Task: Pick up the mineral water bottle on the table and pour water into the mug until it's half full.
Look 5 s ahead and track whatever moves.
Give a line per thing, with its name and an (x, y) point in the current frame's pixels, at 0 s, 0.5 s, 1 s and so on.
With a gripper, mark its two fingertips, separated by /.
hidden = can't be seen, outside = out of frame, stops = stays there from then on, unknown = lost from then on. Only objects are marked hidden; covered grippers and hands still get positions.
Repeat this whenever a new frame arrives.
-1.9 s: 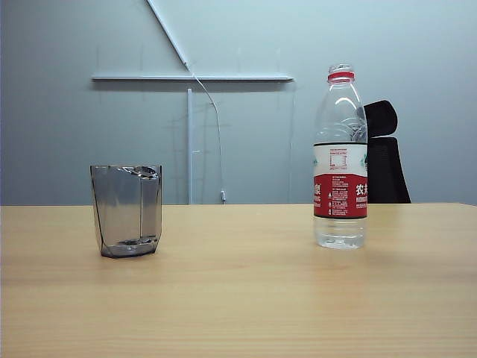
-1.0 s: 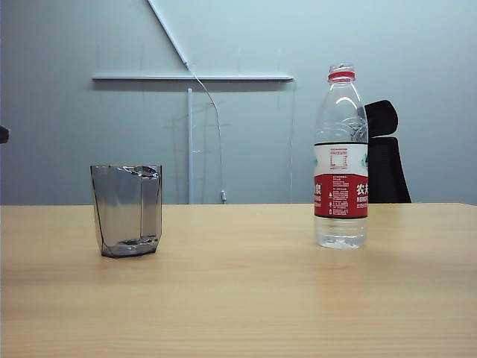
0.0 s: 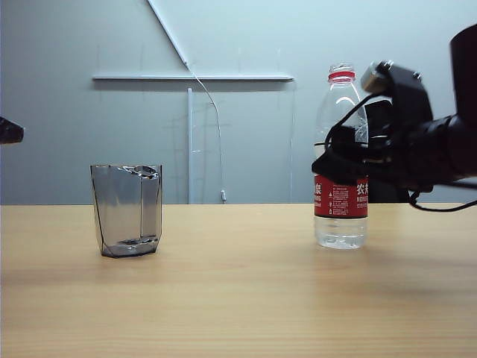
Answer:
clear water bottle with red label: (341, 158) (341, 158) (328, 154) (264, 131) (218, 126) (214, 134) (217, 134) (216, 135) (216, 135) (216, 132) (216, 129)
robot's left gripper: (15, 135)/(15, 135) (15, 135)/(15, 135) (15, 135)/(15, 135) outside outside stops
robot's right gripper: (318, 170)/(366, 175) (313, 170)/(350, 175) (310, 169)/(339, 173) (237, 146)/(263, 141) (210, 150)/(230, 134) (212, 162)/(222, 137) (219, 162)/(224, 133) (223, 163)/(223, 132) (223, 159)/(221, 128) (224, 157)/(220, 127) (224, 152)/(219, 121)

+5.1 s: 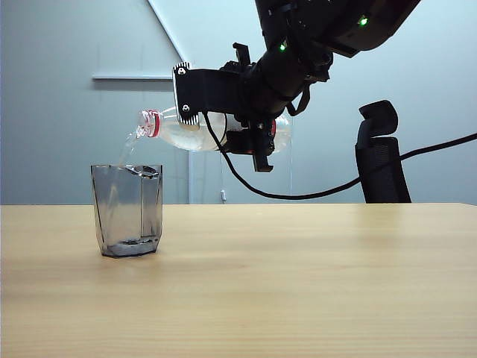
clear water bottle with red label: (216, 129) (218, 130) (222, 130) (223, 130) (223, 128) (223, 128) (224, 131) (224, 132) (224, 136) (228, 142) (245, 152)
robot's right gripper: (224, 152)/(219, 121) (227, 152)/(222, 121) (231, 152)/(225, 121) (232, 151)/(226, 121) (232, 150)/(226, 120) (232, 150)/(226, 120) (233, 153)/(226, 123) (234, 154)/(227, 124) (232, 158)/(229, 128) (213, 162)/(224, 137) (200, 146)/(227, 141)

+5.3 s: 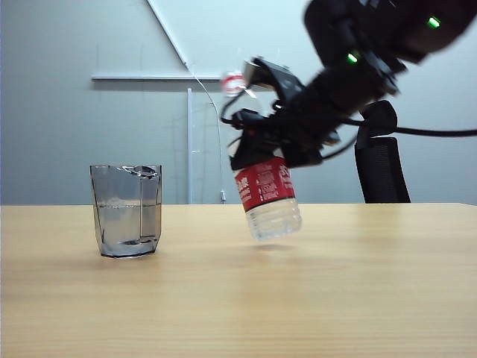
clear water bottle with red label: (256, 157) (270, 149) (273, 159) stops
robot's right gripper: (232, 167)/(260, 171) (253, 142)/(281, 149) (250, 169)/(279, 175) (238, 163)/(284, 175) (253, 163)/(301, 177) (300, 133)/(351, 158) (385, 74)/(386, 75) (438, 10)/(439, 11) (446, 7)/(447, 8) outside outside

